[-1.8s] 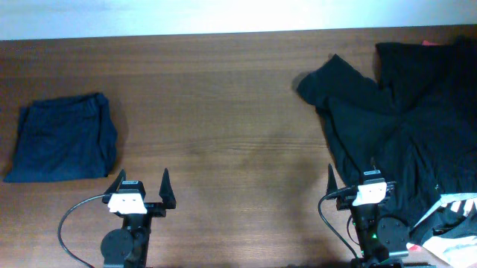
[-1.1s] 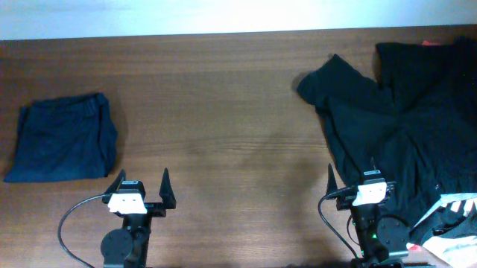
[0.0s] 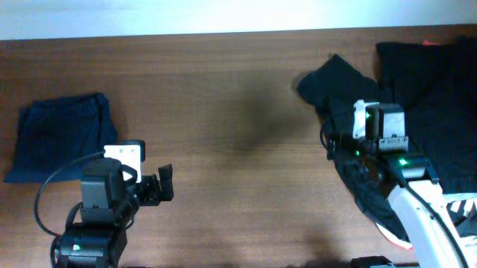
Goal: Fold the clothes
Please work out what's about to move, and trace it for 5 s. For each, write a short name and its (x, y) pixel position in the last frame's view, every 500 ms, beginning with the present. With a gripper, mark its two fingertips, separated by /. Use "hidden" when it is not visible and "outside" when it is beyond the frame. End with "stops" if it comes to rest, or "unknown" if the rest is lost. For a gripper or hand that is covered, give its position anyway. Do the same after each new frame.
black shorts: (406, 123) (410, 123) (409, 124) (380, 112) (350, 101) (305, 115) (278, 124) (247, 119) (224, 117) (221, 120) (212, 130)
robot's left gripper: (129, 168)/(170, 167) (140, 167)/(177, 164) (140, 167)/(177, 165) (140, 167)/(177, 165) (140, 165)/(177, 163) (140, 166)/(177, 164) (161, 167)/(195, 166) (204, 194)/(204, 194) (171, 179)/(203, 163) (220, 204)/(227, 201) (149, 218)/(169, 207)
robot's right gripper: (330, 136)/(367, 134) (336, 106)/(337, 106) (350, 86)/(350, 86) (321, 95)/(326, 94) (289, 118)/(322, 116) (266, 179)/(266, 179) (289, 167)/(323, 164) (324, 162)/(359, 168) (325, 161)/(359, 167) (325, 161)/(359, 167) (313, 170)/(346, 179)

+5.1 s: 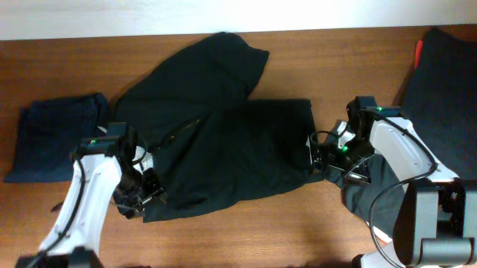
black shorts: (209, 132) (209, 132) (208, 131) (221, 130) (233, 140) (223, 138) (222, 139) (222, 139) (222, 140) (221, 141) (209, 148)
robot's left gripper: (146, 214)/(165, 201) (155, 226)/(167, 207) (161, 229)/(161, 229) (160, 202)/(160, 202) (155, 188)/(155, 188) (140, 185)/(149, 170) (140, 208)/(163, 180) (160, 197)/(174, 181) (159, 186)/(159, 186) (163, 181)/(169, 175) (148, 180)/(148, 180)
robot's right gripper: (311, 172)/(343, 183) (310, 171)/(342, 181) (304, 185)/(316, 190) (373, 143)/(374, 143) (315, 73)/(315, 73) (270, 45)/(277, 44) (295, 135)/(327, 137) (295, 135)/(327, 137) (295, 135)/(327, 137) (295, 135)/(327, 137) (258, 129)/(258, 129)

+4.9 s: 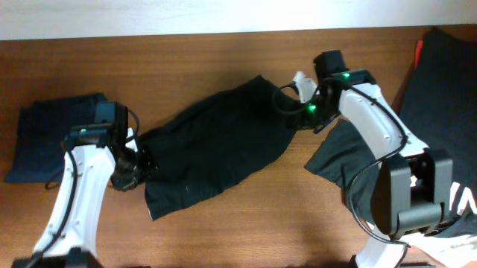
black shorts: (214, 147) (190, 155) (208, 148) (221, 144) (226, 151) (232, 163) (234, 167) (114, 122) (76, 121) (67, 134) (66, 137)
robot's left gripper: (151, 177)/(151, 177) (139, 164)/(139, 164) (155, 141)/(155, 141) (228, 125)/(243, 122) (177, 112)/(198, 104) (175, 165)/(197, 160) (215, 142)/(218, 142) (76, 95)/(77, 94) outside/(31, 106) (157, 134)/(191, 129) (147, 187)/(185, 187)
robot's right gripper: (285, 125)/(288, 125) (188, 187)/(189, 186) (271, 137)/(273, 136) (267, 153)/(272, 152) (246, 159)/(252, 157) (282, 134)/(299, 130) (286, 132)/(306, 127) (286, 132)/(306, 127) (287, 135)/(308, 130) (304, 144)/(338, 152) (323, 186)/(360, 184)

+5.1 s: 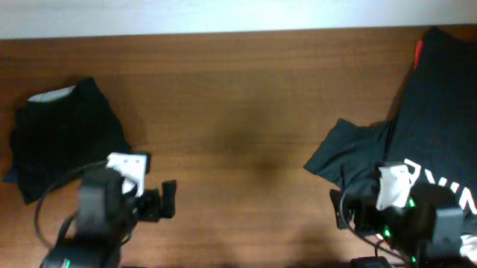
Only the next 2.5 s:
robot's left gripper: (134, 180)/(176, 182) (121, 184)/(166, 187) (121, 185)/(166, 188) (121, 185)/(166, 188) (126, 170)/(168, 172) (132, 168)/(173, 172)
robot's right gripper: (332, 190)/(371, 185) (336, 192)/(376, 187) (329, 164)/(368, 159) stops

